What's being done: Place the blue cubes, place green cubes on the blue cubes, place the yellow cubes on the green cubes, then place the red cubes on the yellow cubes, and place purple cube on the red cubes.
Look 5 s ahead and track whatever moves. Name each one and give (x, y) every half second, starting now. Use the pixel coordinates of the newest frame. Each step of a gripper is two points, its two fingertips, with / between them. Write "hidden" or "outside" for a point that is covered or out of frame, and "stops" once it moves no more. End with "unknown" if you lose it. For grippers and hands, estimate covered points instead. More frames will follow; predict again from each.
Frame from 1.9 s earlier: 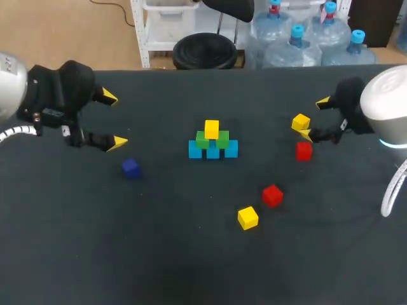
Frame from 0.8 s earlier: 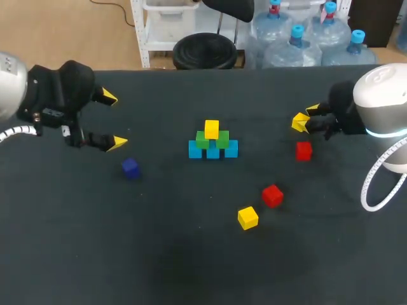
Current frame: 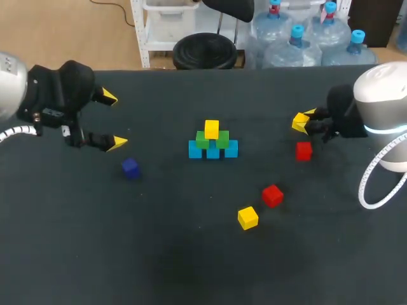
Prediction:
yellow cube: (301, 123) (296, 123) (291, 105) (269, 108) (250, 115) (236, 121) (230, 126) (229, 129) stops
robot's right gripper: (300, 126)/(305, 118) (296, 126)/(299, 117) (292, 108)/(291, 99) (270, 111)/(268, 100) (250, 118)/(249, 108) (238, 124)/(236, 114) (232, 130)/(231, 120) (229, 133)/(228, 123) stops

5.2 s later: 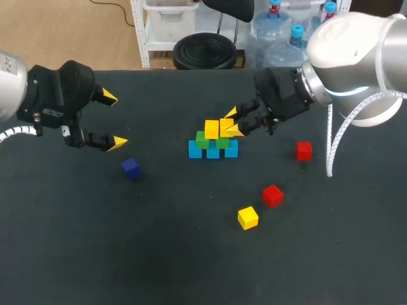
robot's right gripper: (228, 131)/(227, 121) (227, 131)/(226, 121) (227, 131)/(226, 122) (227, 133)/(226, 123) (227, 133)/(226, 124) (227, 134)/(226, 123) (227, 141)/(226, 114) (239, 130)/(239, 109) (240, 126)/(240, 125) (237, 126)/(237, 126) (235, 125)/(235, 125)

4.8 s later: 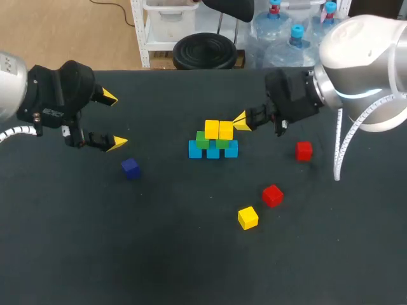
robot's left gripper: (114, 102)/(122, 140) (114, 102)/(122, 140) (114, 102)/(122, 140) (114, 102)/(122, 140) (114, 102)/(122, 140) (114, 102)/(122, 140) (114, 102)/(122, 140) (119, 97)/(132, 134) (139, 129)/(162, 164) (156, 144)/(180, 179) (168, 152)/(183, 192)
robot's right gripper: (236, 125)/(236, 125) (234, 125)/(234, 124) (237, 123)/(237, 122) (256, 119)/(256, 114) (286, 133)/(285, 108) (309, 139)/(306, 109) (314, 141)/(310, 110) stops

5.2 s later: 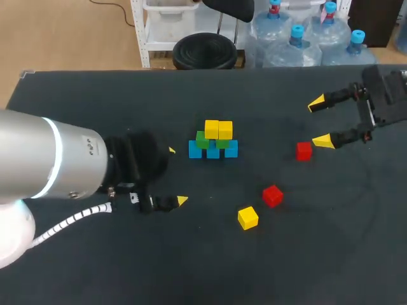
robot's left gripper: (171, 154)/(182, 197) (180, 161)/(175, 206) (194, 165)/(173, 206) (212, 171)/(184, 206) (232, 181)/(200, 212) (246, 188)/(211, 215) (256, 195)/(221, 219) (264, 203)/(229, 226) (263, 210)/(227, 230) (265, 210)/(228, 228) (262, 210)/(237, 222)

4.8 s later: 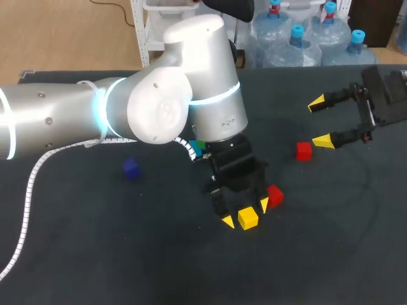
yellow cube: (248, 218) (249, 218) (251, 216) (248, 197) (219, 162) (183, 126) (180, 128) (186, 124) (189, 124) (190, 126) (193, 125)
robot's left gripper: (263, 211)/(234, 225) (263, 213)/(240, 223) (259, 213)/(246, 219) (258, 195)/(246, 203) (226, 159)/(217, 169) (184, 116)/(182, 128) (180, 119)/(180, 131) (186, 115)/(186, 126) (190, 117)/(189, 128) (191, 119)/(191, 129) (194, 118)/(193, 128)

